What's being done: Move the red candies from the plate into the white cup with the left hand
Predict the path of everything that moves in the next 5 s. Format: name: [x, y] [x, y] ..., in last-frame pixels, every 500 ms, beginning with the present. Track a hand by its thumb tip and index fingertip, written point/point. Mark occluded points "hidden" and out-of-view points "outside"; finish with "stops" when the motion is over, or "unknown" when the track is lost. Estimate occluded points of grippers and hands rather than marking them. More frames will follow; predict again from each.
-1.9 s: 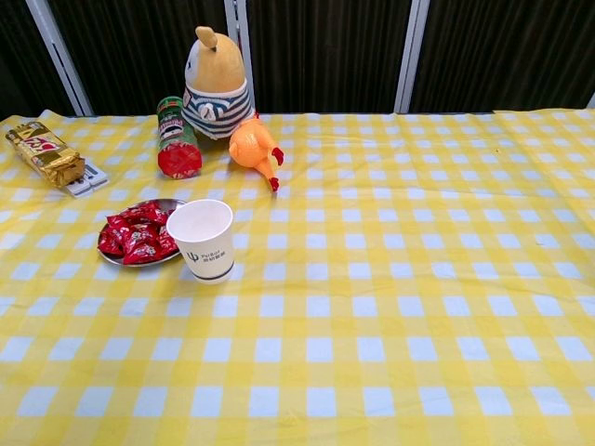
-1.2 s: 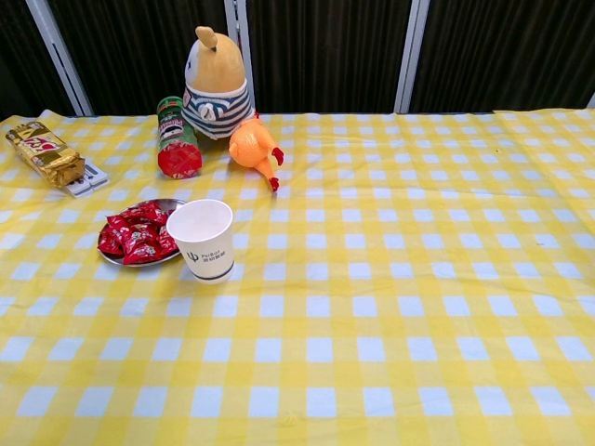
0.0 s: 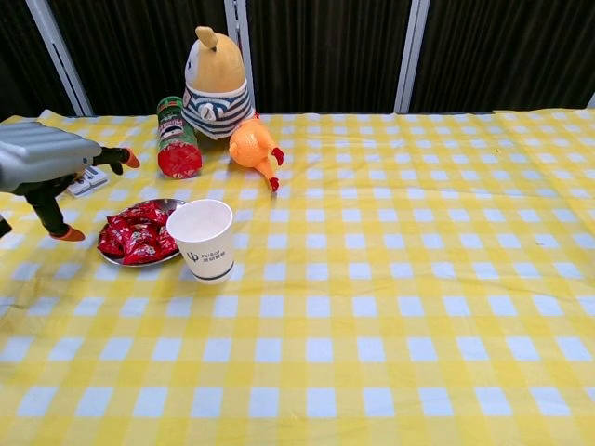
white paper cup: [203, 241] [203, 241] [203, 241] [203, 241] [203, 241] [203, 241] [203, 241] [203, 241] [215, 238] stops
red wrapped candy: [141, 236] [141, 236] [144, 236] [142, 230] [138, 206] [138, 174] [168, 177] [183, 194] hidden [214, 242] [214, 242]
red wrapped candy: [143, 253] [143, 253] [146, 253] [156, 247] [150, 251] [149, 252] [149, 252] [149, 252] [153, 249] stops
left robot hand: [83, 237]/[138, 165] [113, 251]/[162, 190] [128, 257]/[171, 204] [141, 243]/[164, 221] [143, 219]/[155, 206] [146, 187]/[159, 175] [180, 191]/[191, 182] [195, 209]/[205, 201] [200, 209]/[206, 205] [198, 205]/[215, 186] [119, 214]/[157, 161]

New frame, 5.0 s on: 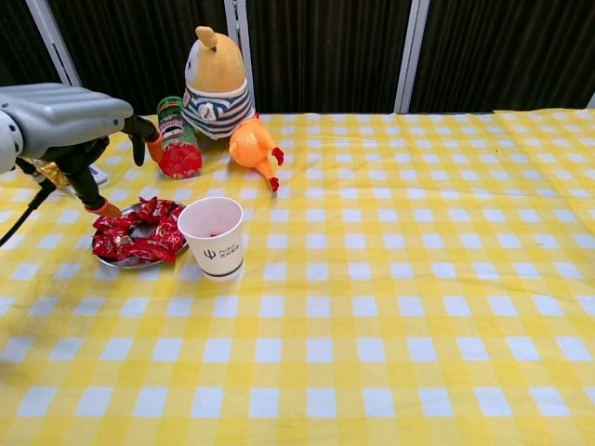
red wrapped candy: [153, 249] [153, 249] [154, 249] [157, 260] [161, 274] stops
red wrapped candy: [104, 244] [104, 244] [104, 244] [103, 245] [93, 248] [83, 262] [82, 269] stops
red wrapped candy: [147, 210] [147, 210] [147, 213] [148, 223] [144, 234] [134, 212] [143, 182] [170, 178] [202, 210] [209, 236] [212, 236]
red wrapped candy: [123, 246] [123, 246] [123, 246] [118, 247] [108, 251] [106, 239] [117, 237] [124, 242] stops
left robot hand: [119, 214]/[157, 161] [116, 233]/[150, 182] [119, 249]/[152, 200] [131, 251]/[158, 215] [134, 243]/[147, 228] [125, 219]/[134, 209] [134, 188]/[144, 179] [160, 183]/[170, 173] [191, 213]/[205, 198] [188, 229]/[211, 196] [145, 225]/[175, 184]

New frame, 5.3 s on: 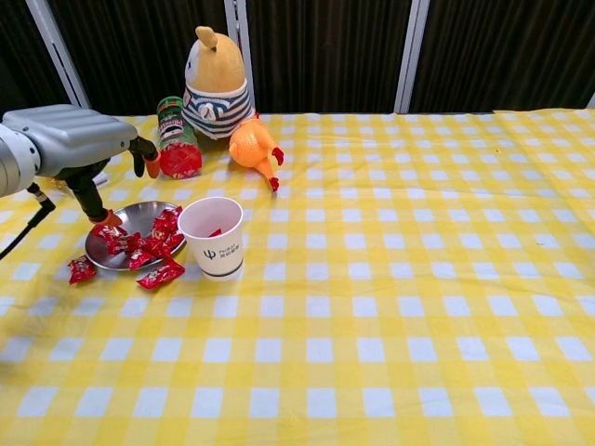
red wrapped candy: [124, 242] [125, 242] [128, 241] [125, 240] [121, 241] [119, 228] [132, 200] [162, 190] [192, 211] [195, 221] [195, 225]
left robot hand: [120, 222]/[153, 177] [134, 250]/[165, 207] [135, 251]/[161, 219] [130, 251]/[148, 230] [133, 245]/[140, 233] [135, 227]/[137, 218] [149, 195]/[150, 186] [182, 183]/[183, 175] [212, 203]/[213, 195] [214, 212]/[220, 198] [199, 210]/[220, 182]

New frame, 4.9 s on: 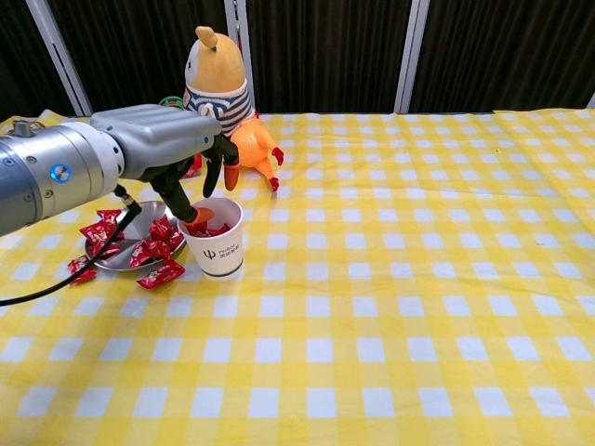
left robot hand: [212, 214]/[230, 189] [149, 196]/[179, 156] [109, 245]/[149, 206] [117, 272]/[156, 239] [134, 279]/[167, 258] [120, 267]/[152, 248] [106, 258]/[138, 235] [116, 270]/[153, 239] [135, 282]/[170, 253] [144, 282]/[167, 264] [144, 280]/[159, 269]

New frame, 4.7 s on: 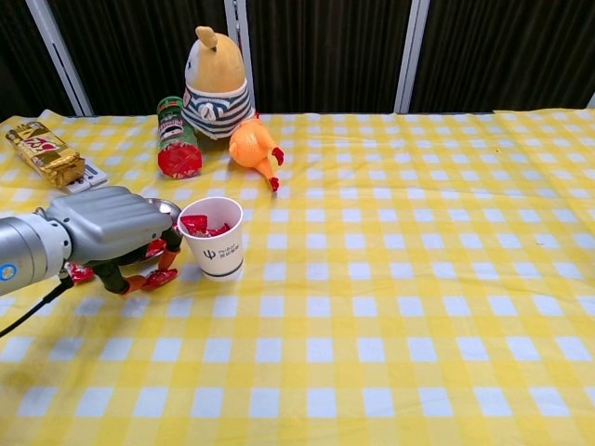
red wrapped candy: [159, 278] [155, 278] [167, 224] [190, 207] [213, 230] stops
red wrapped candy: [194, 225] [194, 225] [204, 231] [209, 235] [209, 235] hidden hidden hidden hidden hidden hidden
left robot hand: [145, 281]/[163, 269] [144, 280]/[157, 269] [155, 226]/[169, 214] [173, 204]/[189, 187] [168, 216]/[190, 191] [82, 231]/[112, 201] [21, 255]/[53, 223] [15, 268]/[49, 243] [42, 276]/[77, 261] [64, 289]/[99, 272] [41, 284]/[75, 269]

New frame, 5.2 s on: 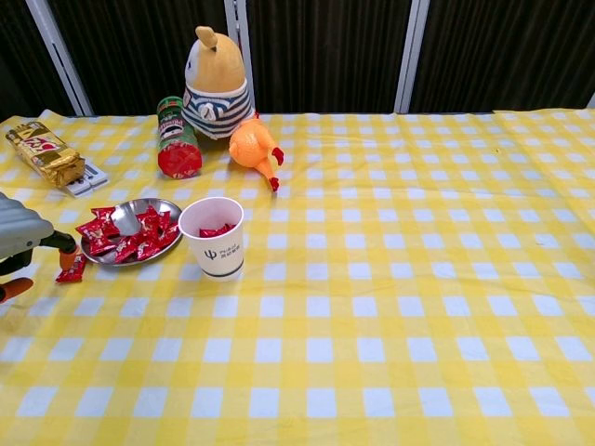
red wrapped candy: [72, 268] [69, 269] [69, 269] [69, 269] [69, 269] [69, 269] [70, 270] [66, 269] [92, 235] [167, 198] [211, 204]
left robot hand: [32, 282]/[66, 268] [35, 269]/[73, 250] [17, 283]/[57, 241] [24, 274]/[44, 245] [41, 269]/[54, 245] [55, 274]/[67, 251] [63, 280]/[74, 260] [60, 271]/[68, 262] [88, 236]/[95, 226] [160, 198]/[168, 189] [205, 204]/[212, 196]

